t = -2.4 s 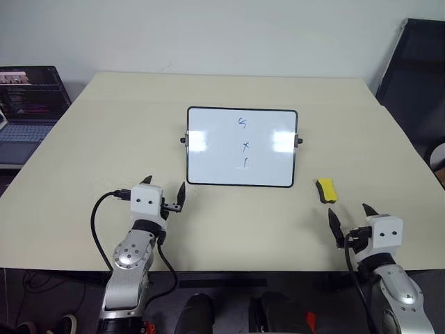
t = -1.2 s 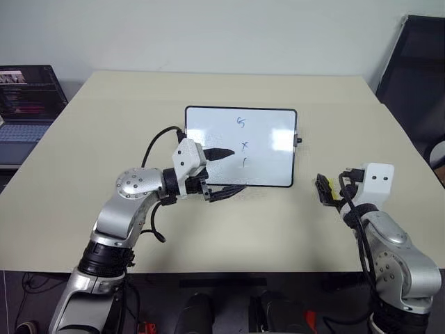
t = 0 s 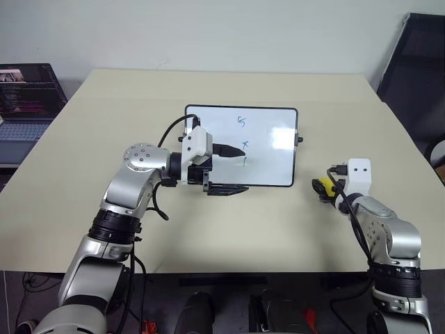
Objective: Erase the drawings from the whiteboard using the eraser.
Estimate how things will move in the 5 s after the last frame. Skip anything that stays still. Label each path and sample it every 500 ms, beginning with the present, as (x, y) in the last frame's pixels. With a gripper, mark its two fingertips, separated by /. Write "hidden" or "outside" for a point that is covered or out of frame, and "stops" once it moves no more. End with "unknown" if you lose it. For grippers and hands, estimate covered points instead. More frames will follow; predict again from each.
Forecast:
yellow and black eraser: (326, 190) (328, 190) (325, 182) (289, 144) (248, 120) (243, 122) (253, 128) (240, 129) (249, 131) (265, 135) (291, 167)
left gripper: (246, 154)/(249, 189) (245, 155)/(248, 189) (240, 153)/(245, 185) (206, 141)/(222, 166) (200, 133)/(220, 155) (200, 132)/(221, 154) (202, 133)/(222, 156) (202, 135)/(221, 158) (196, 140)/(215, 163) (187, 135)/(210, 155) (178, 161)/(201, 177)
right gripper: (312, 180)/(341, 179) (318, 181)/(334, 179) (315, 174)/(329, 172) (276, 141)/(290, 133) (236, 120)/(249, 111) (232, 122)/(245, 113) (243, 128)/(255, 119) (230, 130)/(242, 121) (239, 131)/(251, 122) (251, 132)/(265, 124) (275, 163)/(290, 156)

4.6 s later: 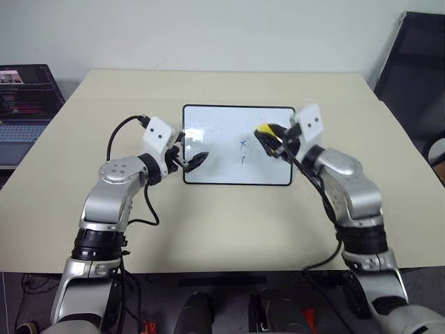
yellow and black eraser: (269, 136) (297, 175) (276, 165) (243, 134) (247, 148) (249, 150) (250, 151) (252, 150) (256, 145) (274, 158) (276, 190)
left gripper: (185, 134)/(209, 152) (176, 168)/(200, 183) (177, 156)/(201, 171) (191, 145)/(213, 163) (194, 148)/(216, 167) (198, 150)/(219, 168) (199, 150)/(221, 169) (199, 150)/(221, 169) (199, 149)/(220, 168) (179, 161)/(202, 178) (187, 163)/(208, 182)
right gripper: (254, 132)/(268, 124) (280, 170)/(295, 164) (260, 161)/(273, 154) (230, 134)/(242, 124) (236, 149)/(247, 140) (239, 151)/(250, 141) (240, 152)/(251, 142) (241, 151)/(252, 142) (245, 145)/(257, 136) (259, 155)/(271, 147) (259, 186)/(271, 178)

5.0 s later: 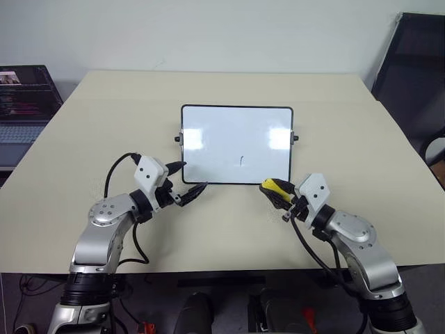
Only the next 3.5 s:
yellow and black eraser: (276, 190) (265, 182) (254, 170) (252, 172) (252, 164) (289, 158) (320, 179) (326, 183)
left gripper: (187, 163)/(208, 182) (192, 166)/(210, 187) (197, 168)/(214, 190) (201, 169)/(217, 192) (201, 171)/(217, 194) (213, 163)/(228, 189) (256, 161)/(264, 190) (274, 169)/(276, 201)
right gripper: (259, 186)/(271, 178) (250, 180)/(261, 172) (242, 170)/(252, 161) (241, 174)/(250, 163) (242, 165)/(252, 156) (276, 155)/(289, 148) (308, 174)/(322, 169) (316, 177)/(330, 173)

